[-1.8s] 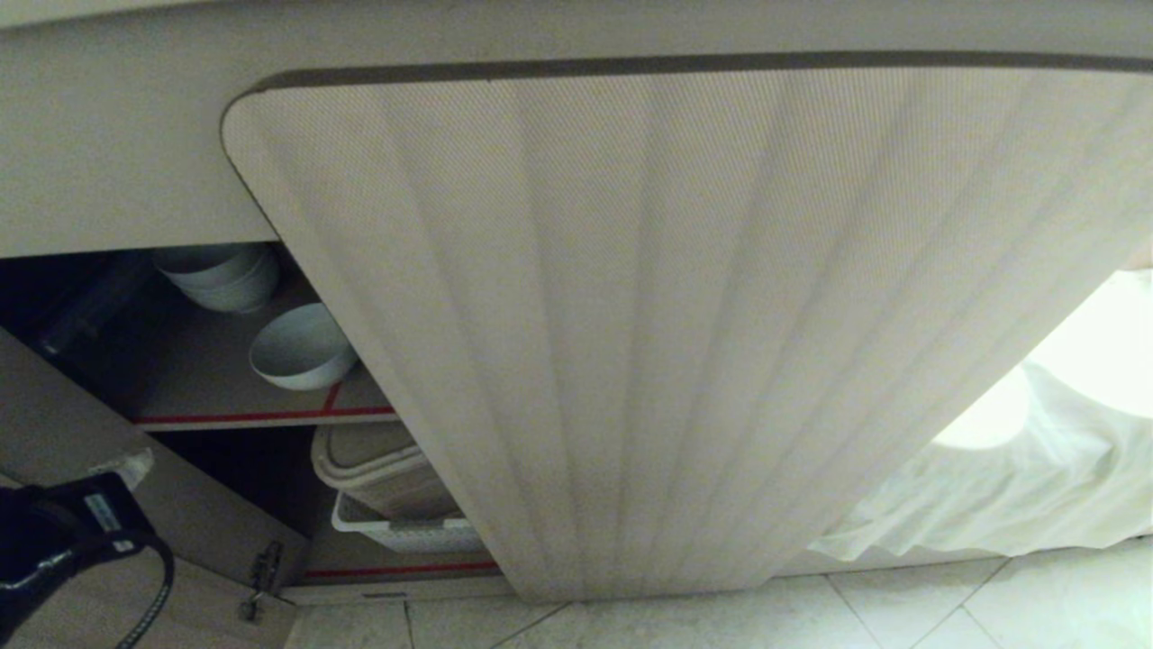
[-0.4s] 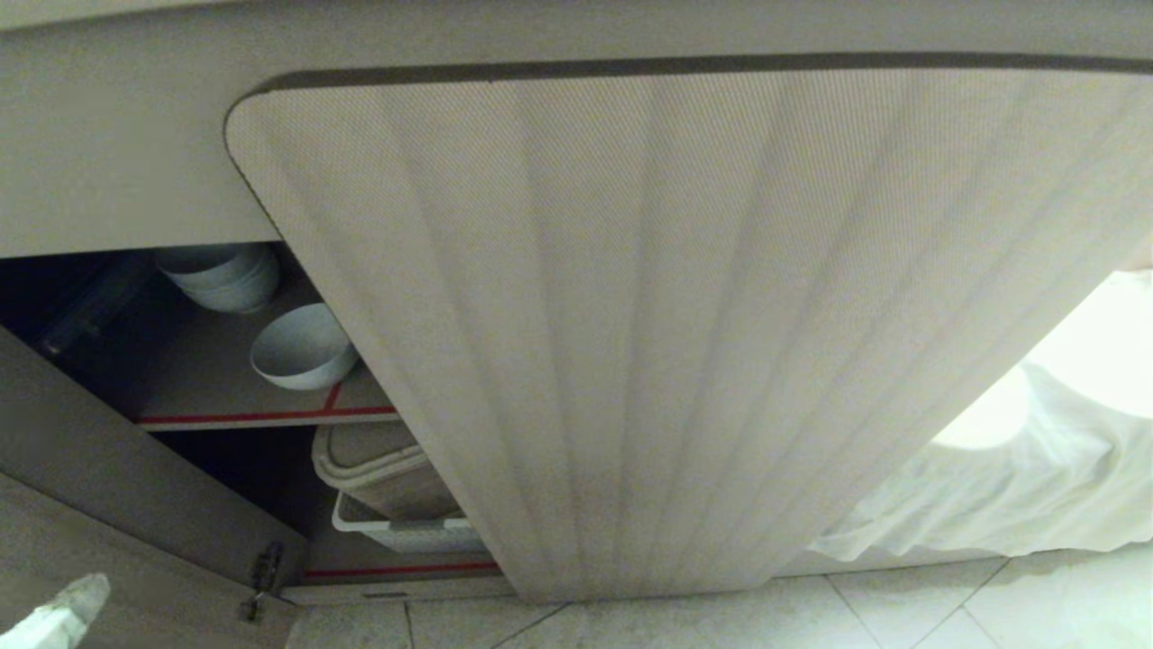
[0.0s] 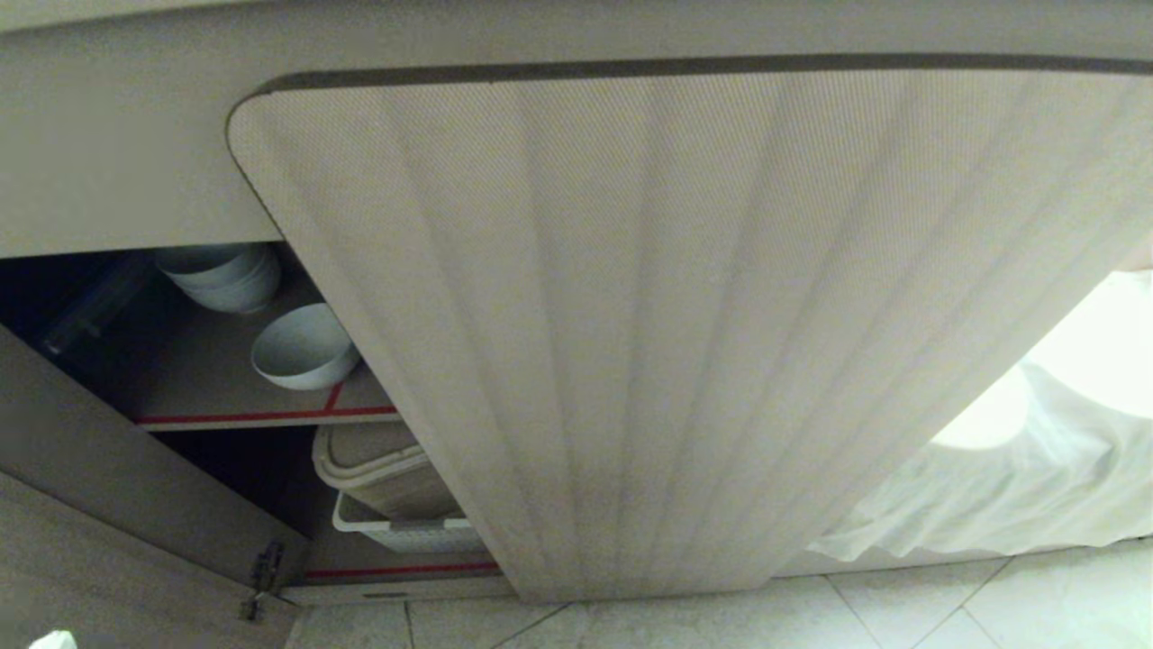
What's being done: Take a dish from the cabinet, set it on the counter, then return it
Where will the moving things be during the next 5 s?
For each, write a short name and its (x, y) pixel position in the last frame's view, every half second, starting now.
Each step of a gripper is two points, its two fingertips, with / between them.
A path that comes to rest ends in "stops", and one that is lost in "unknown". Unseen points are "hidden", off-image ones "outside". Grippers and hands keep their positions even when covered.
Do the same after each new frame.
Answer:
beige ribbed cabinet door: (94, 588) (94, 588) (94, 588) (94, 588) (94, 588) (96, 574) (110, 513) (118, 446) (123, 402) (129, 368) (130, 361)
robot's left gripper: (40, 647)/(43, 647) outside outside stops

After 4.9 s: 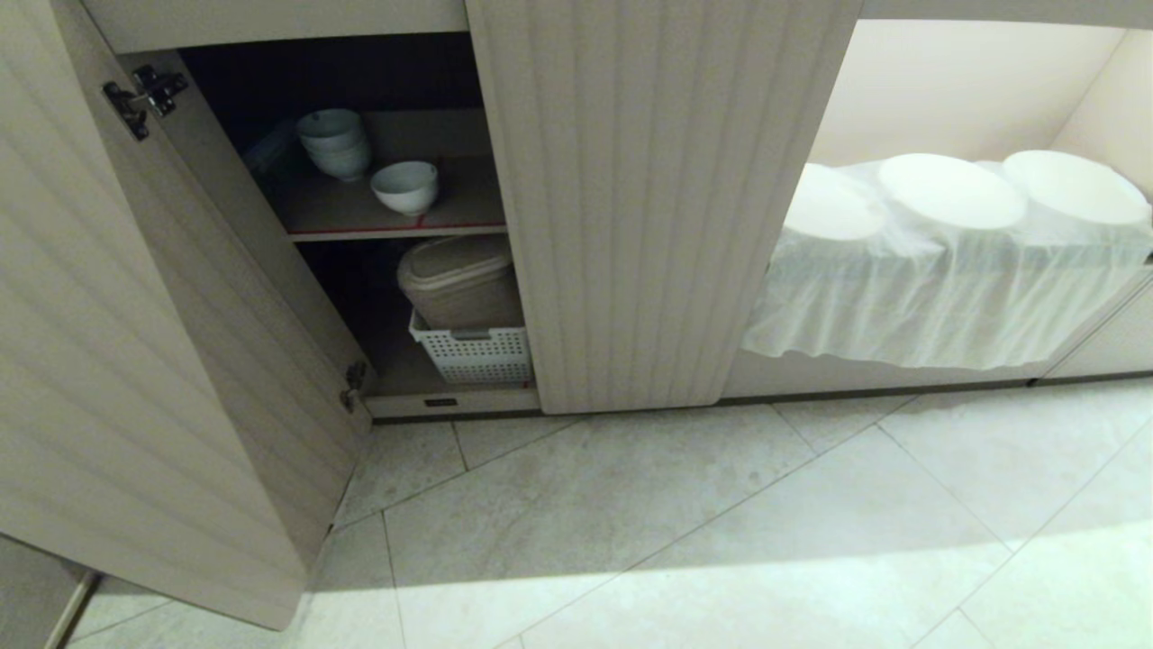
beige ribbed cabinet door: (130, 361) (130, 361) (130, 361) (130, 361) (130, 361) (133, 358) (147, 347) (178, 324) (213, 302) (229, 294) (229, 294)

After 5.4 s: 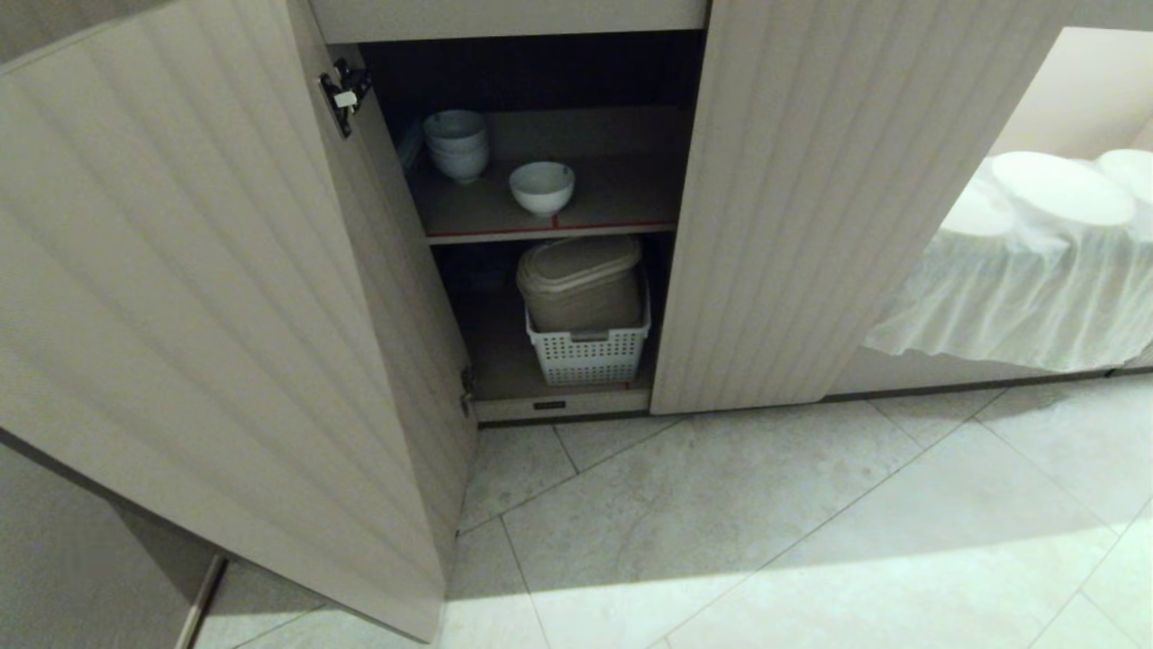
robot's left gripper: outside outside outside outside outside outside (26, 399)/(30, 397) (65, 384)/(68, 383) (108, 389)/(111, 388) (143, 399)/(146, 398) (181, 406)/(184, 405)

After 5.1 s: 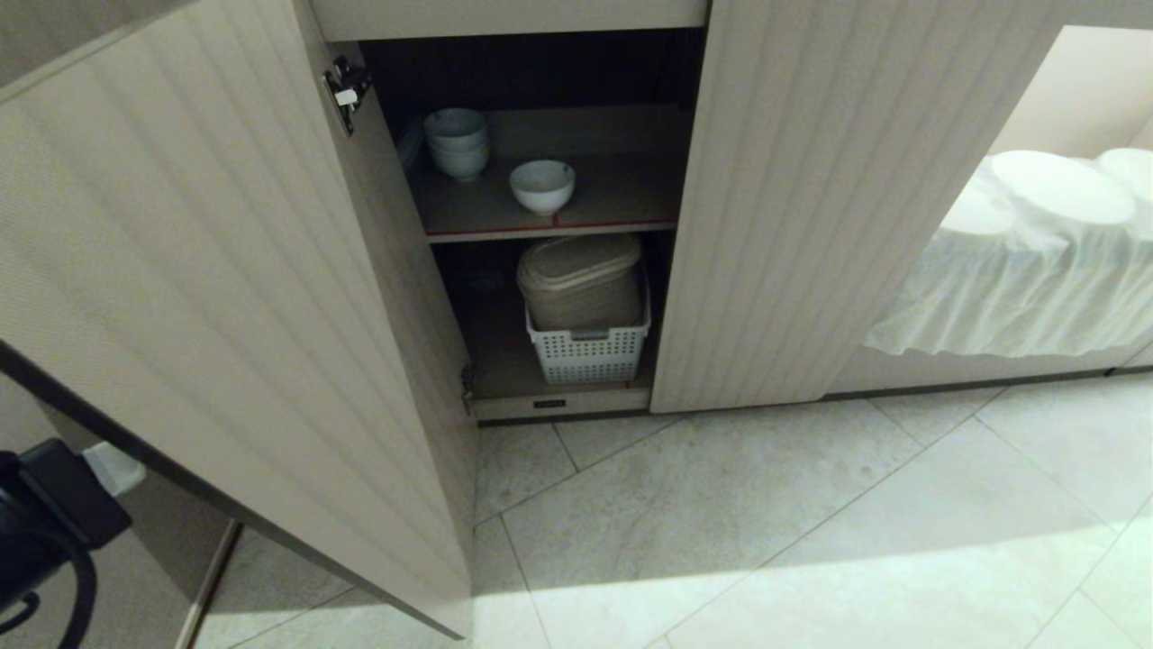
beige ribbed cabinet door: (240, 276) (248, 268) (264, 263) (275, 260) (303, 256) (337, 254) (380, 261) (424, 255) (465, 242) (490, 229) (510, 218)
robot's left gripper: (193, 409)/(195, 408) (235, 436)/(237, 436) (263, 456)/(265, 456) (275, 461)/(276, 461) (310, 420)/(312, 420) (364, 402)/(366, 402) (398, 378)/(400, 378) (444, 355)/(446, 355) (489, 342)/(492, 342) (513, 318)/(515, 318) (511, 269)/(513, 269)

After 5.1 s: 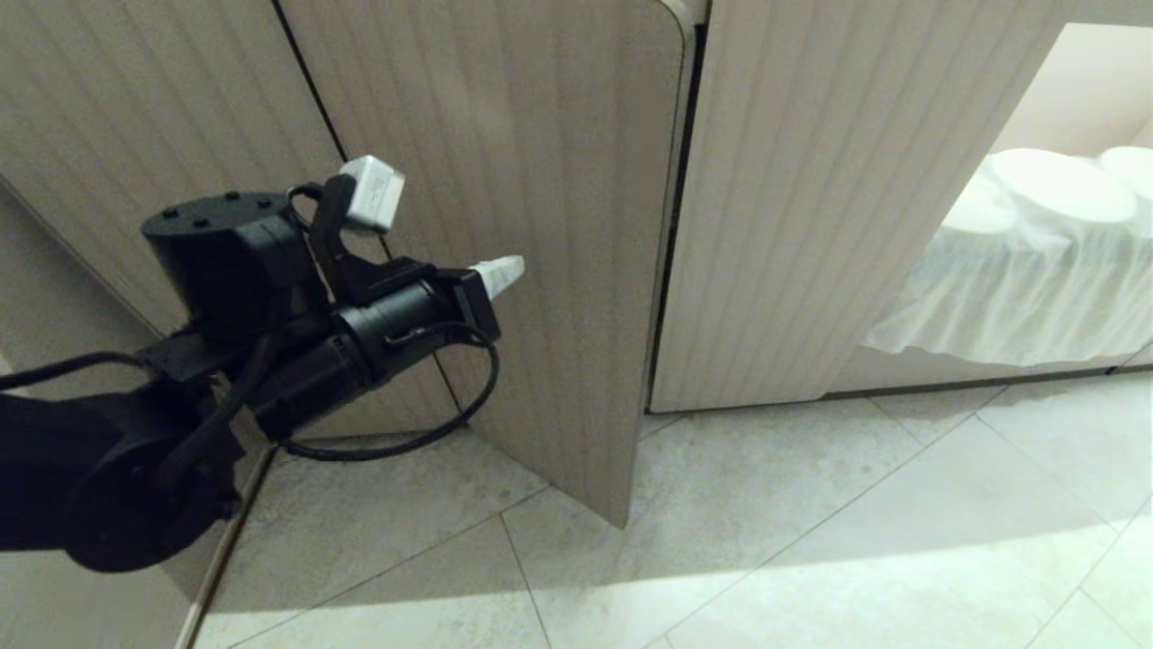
beige ribbed cabinet door: (515, 215) (526, 208) (528, 201) (526, 194) (523, 189) stops
robot's left gripper: (517, 262)/(519, 261) (562, 229)/(564, 229) (587, 217)/(589, 217) (620, 170)/(622, 170) (638, 167)/(640, 167) (625, 126)/(627, 127) (546, 159)/(549, 159) (380, 210)/(383, 210) (236, 344)/(239, 344) (168, 546)/(171, 546) outside

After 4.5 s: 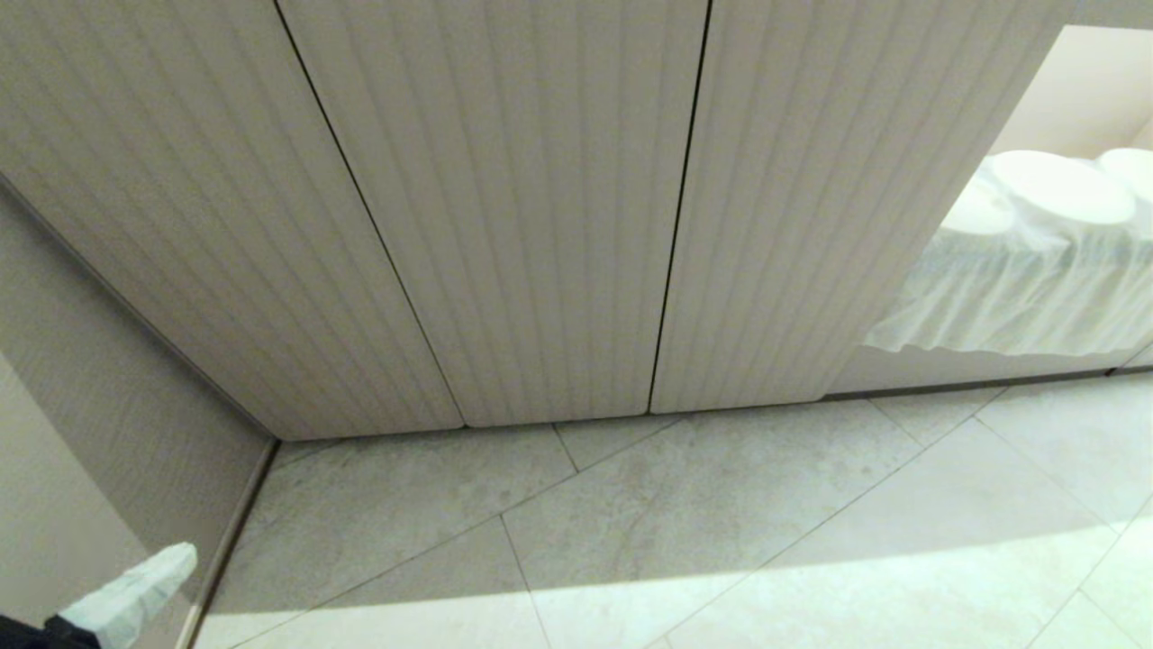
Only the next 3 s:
robot's left gripper: (165, 557)/(169, 557) outside outside outside outside stops

